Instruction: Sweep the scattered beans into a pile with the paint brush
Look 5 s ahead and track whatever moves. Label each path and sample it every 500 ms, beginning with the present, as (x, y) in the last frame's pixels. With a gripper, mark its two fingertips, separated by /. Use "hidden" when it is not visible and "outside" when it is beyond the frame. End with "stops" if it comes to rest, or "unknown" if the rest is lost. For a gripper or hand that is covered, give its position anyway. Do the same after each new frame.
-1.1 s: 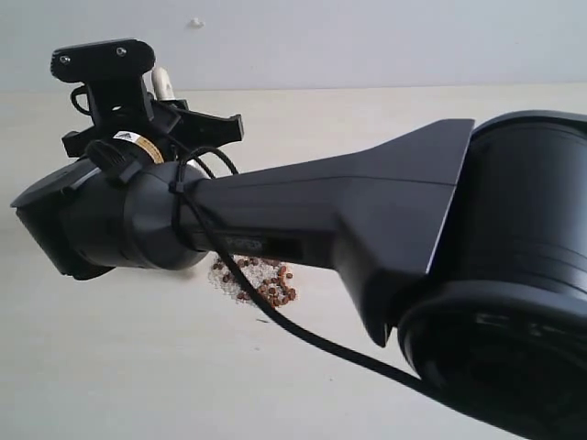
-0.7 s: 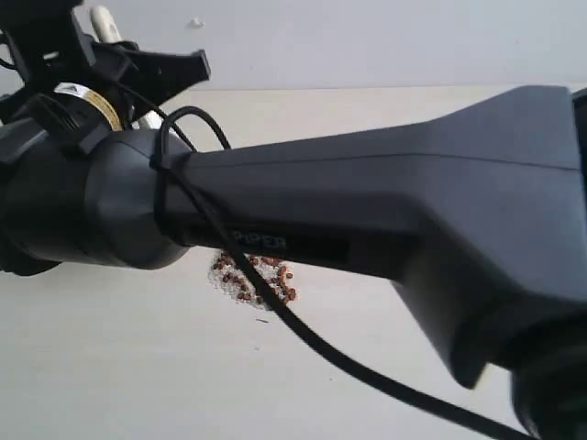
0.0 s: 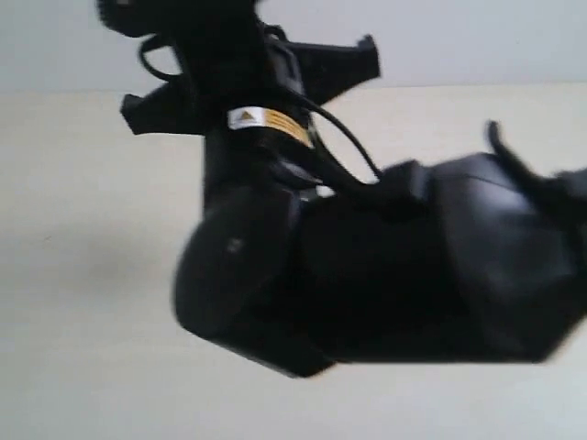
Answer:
white paint brush: hidden (402, 177) (506, 176) (525, 185) (491, 200) (403, 235) (379, 279) (374, 279) (365, 285) (362, 297) (361, 301)
robot's right gripper: (236, 30)/(251, 26) (350, 97)/(365, 94) (505, 90)/(520, 88) outside (460, 107)/(468, 107) (370, 153)/(374, 155) (352, 189)/(355, 192) (352, 188)/(355, 191) (335, 200)/(340, 202) (341, 173)/(365, 179) (445, 106)/(448, 107)

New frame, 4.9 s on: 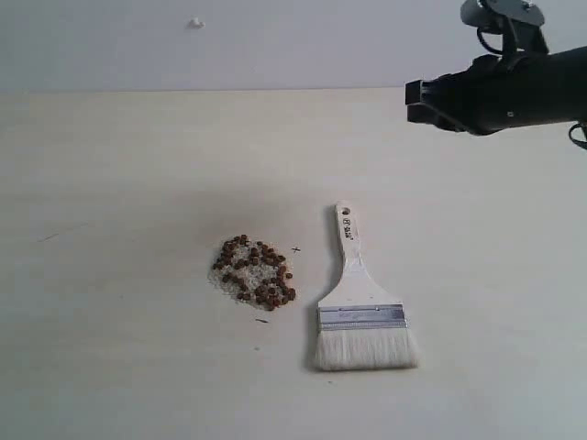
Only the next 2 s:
robot's right gripper: (412, 112)/(426, 114) (521, 55)/(521, 55) outside (578, 233)/(578, 233) (572, 236)/(572, 235)

